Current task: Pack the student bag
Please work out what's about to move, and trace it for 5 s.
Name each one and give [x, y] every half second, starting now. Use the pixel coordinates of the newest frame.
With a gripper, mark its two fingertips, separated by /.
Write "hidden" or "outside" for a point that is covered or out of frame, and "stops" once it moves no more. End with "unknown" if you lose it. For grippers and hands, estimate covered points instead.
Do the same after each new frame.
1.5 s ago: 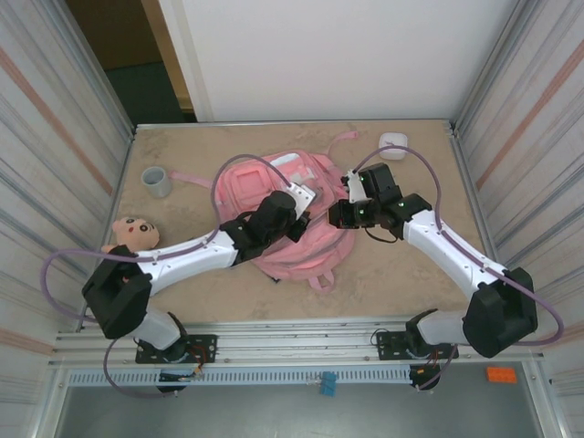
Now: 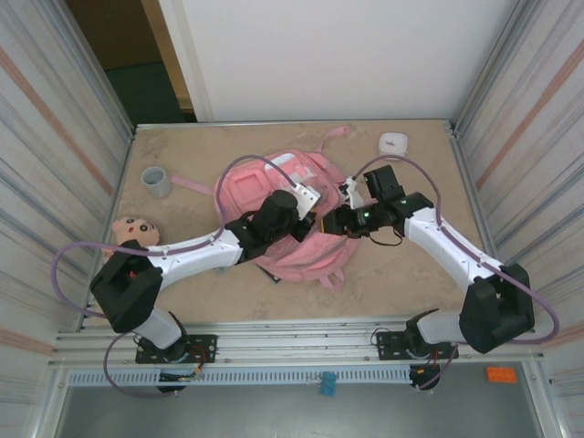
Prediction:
pink backpack: [288, 215] [290, 217] [292, 219] [295, 218] [301, 213] [307, 210] [309, 209] [309, 209] [311, 210] [314, 212] [318, 214]
robot's left gripper: [313, 207]/[314, 208] [317, 214]/[317, 215] [313, 216]/[313, 217] [310, 220]/[310, 221] [306, 209]/[307, 210] [289, 185]/[301, 197] [285, 232]/[298, 236] [292, 240]/[304, 244] [301, 242]/[301, 243] [267, 240]/[267, 240] [285, 242]/[285, 243]
robot's right gripper: [322, 228]/[329, 230] [336, 207]/[344, 216] [332, 206]/[341, 219] [326, 200]/[330, 208] [332, 204]/[333, 206] [333, 204]/[334, 205] [327, 206]/[328, 207] [326, 206]/[327, 207] [327, 204]/[328, 206] [336, 195]/[343, 203] [315, 208]/[316, 209]

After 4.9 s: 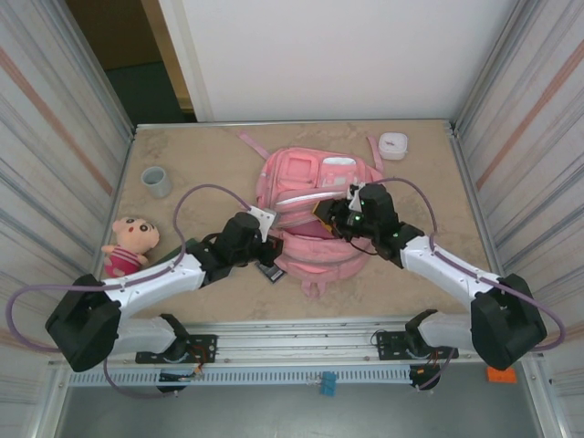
pink backpack: [317, 214] [325, 215] [334, 217] [341, 219] [342, 220] [343, 220] [348, 224] [349, 227] [350, 226] [348, 225] [346, 224]
robot's left gripper: [285, 243]/[285, 243] [271, 228]/[271, 228] [293, 230]/[293, 230] [281, 224]/[297, 236] [301, 235]/[305, 244] [301, 230]/[301, 231] [292, 219]/[301, 234] [305, 235]/[307, 253] [320, 246]/[321, 249] [302, 230]/[303, 231] [274, 201]/[287, 208]
robot's right gripper: [314, 210]/[319, 217] [345, 191]/[348, 194] [331, 209]/[337, 216] [346, 193]/[348, 194] [344, 193]/[345, 194] [350, 190]/[351, 192] [354, 192]/[355, 193] [354, 195]/[356, 196] [355, 194]/[356, 195] [360, 193]/[361, 195] [363, 188]/[364, 189]

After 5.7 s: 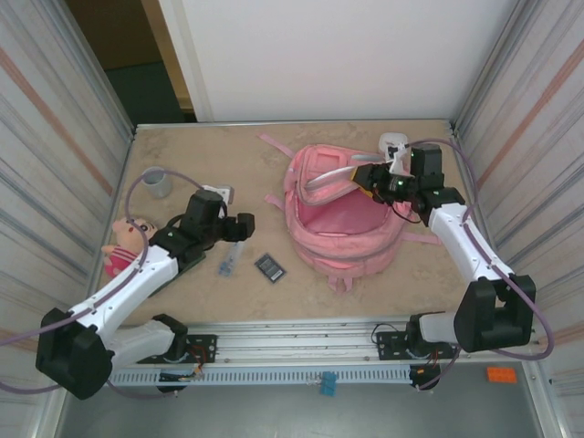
pink backpack: [344, 211] [345, 211] [343, 210] [337, 209] [331, 208] stops
dark green pencil case: [171, 267] [171, 267] [171, 267] [171, 267] [171, 267] [171, 267] [171, 267] [170, 263] [194, 255] [227, 247] [266, 237]
robot's left gripper: [226, 217]/[251, 219] [224, 233]/[249, 230] [226, 216]/[250, 209] [208, 238]/[233, 226] [179, 263]/[193, 235] [185, 281]/[187, 248] [186, 273]/[184, 243] [189, 269]/[188, 246] [192, 260]/[192, 238] [243, 260]/[248, 236] [281, 249]/[286, 225]
robot's right gripper: [352, 176]/[358, 183] [368, 227]/[385, 243] [390, 185]/[405, 199] [358, 191]/[374, 198] [366, 162]/[387, 170] [349, 180]/[371, 187] [347, 182]/[370, 189] [346, 184]/[369, 191] [341, 183]/[363, 190] [302, 231]/[318, 235] [297, 247]/[310, 251]

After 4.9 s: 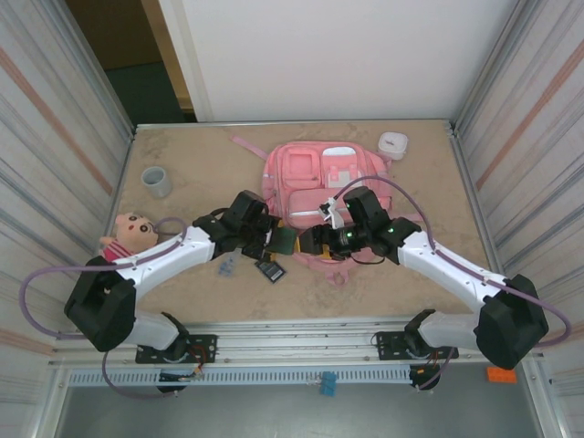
pink backpack: [327, 207] [327, 207] [327, 207] [327, 207] [327, 207] [328, 207] [328, 207] [328, 207] [326, 203] [313, 206] [302, 203]
dark green pencil case: [263, 238] [276, 234] [277, 235] [278, 235] [285, 235] [357, 200] [406, 179] [408, 183] [408, 183] [406, 182] [357, 209]
robot's left gripper: [277, 250]/[283, 227] [288, 245]/[293, 221] [291, 246]/[296, 223] [295, 247]/[299, 223] [299, 246]/[303, 222] [279, 223]/[297, 199] [306, 194]/[325, 217] [335, 199]/[339, 228] [335, 217]/[335, 217] [312, 177]/[313, 178] [304, 170]/[306, 171]
robot's right gripper: [297, 248]/[311, 252] [294, 242]/[305, 245] [294, 239]/[308, 242] [299, 238]/[313, 239] [302, 240]/[308, 240] [365, 205]/[370, 209] [423, 189]/[424, 196] [422, 194]/[423, 200] [423, 195]/[424, 202] [419, 194]/[420, 201] [368, 230]/[371, 236]

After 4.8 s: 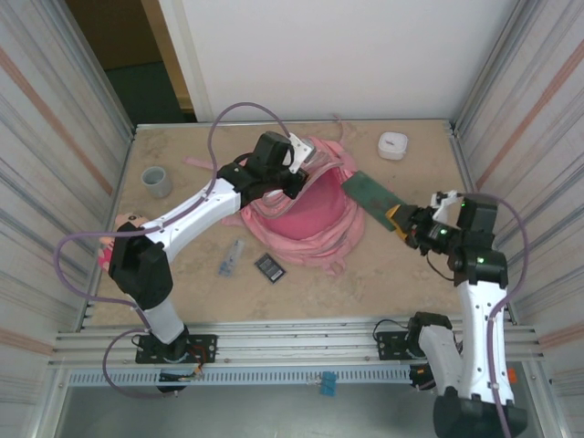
dark green pencil case: [375, 201] [330, 221] [305, 206] [300, 203] [296, 199] [292, 196] hidden hidden hidden hidden hidden
robot's left gripper: [305, 172]/[306, 173] [307, 168]/[308, 169] [310, 161]/[311, 161] [312, 160]/[313, 161] [308, 157]/[310, 157] [306, 161]/[316, 166] [248, 201]/[272, 205] [220, 261]/[246, 263] [225, 263]/[242, 265] [219, 255]/[244, 258] [209, 251]/[237, 253]
robot's right gripper: [390, 214]/[392, 220] [340, 228]/[344, 234] [310, 214]/[314, 220] [286, 197]/[289, 203] [285, 202]/[296, 219] [325, 199]/[341, 213] [332, 203]/[351, 210] [322, 208]/[341, 213] [321, 213]/[340, 216] [322, 212]/[340, 216] [317, 217]/[335, 220]

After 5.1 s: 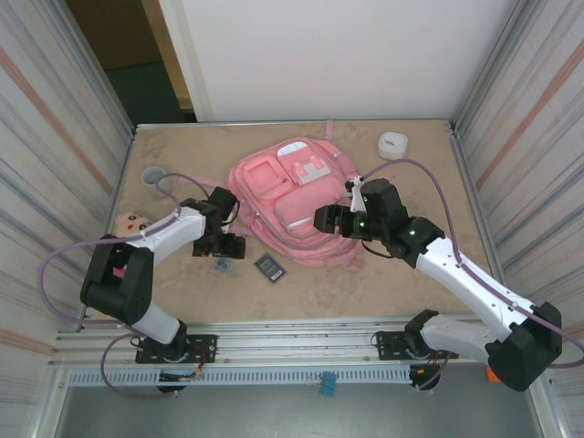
clear plastic stationery packet: [228, 253] [226, 253] [233, 247] [273, 245] [279, 247] [320, 220] [379, 192] [386, 200] [389, 203] hidden hidden
robot's left gripper: [212, 252]/[239, 254] [222, 257]/[238, 259] [230, 248]/[243, 250] [265, 247]/[272, 258] [273, 243]/[279, 256] [278, 227]/[287, 245] [309, 210]/[319, 233] [320, 221]/[322, 226] [314, 192]/[315, 194] [306, 177]/[308, 178] [307, 175]/[308, 176]
robot's right gripper: [316, 217]/[335, 220] [312, 219]/[330, 222] [315, 216]/[332, 219] [291, 219]/[304, 224] [286, 234]/[296, 237] [309, 221]/[311, 222] [398, 193]/[399, 196] [403, 201]/[404, 204] [403, 205]/[405, 208] [358, 211]/[360, 214] [329, 190]/[331, 193]

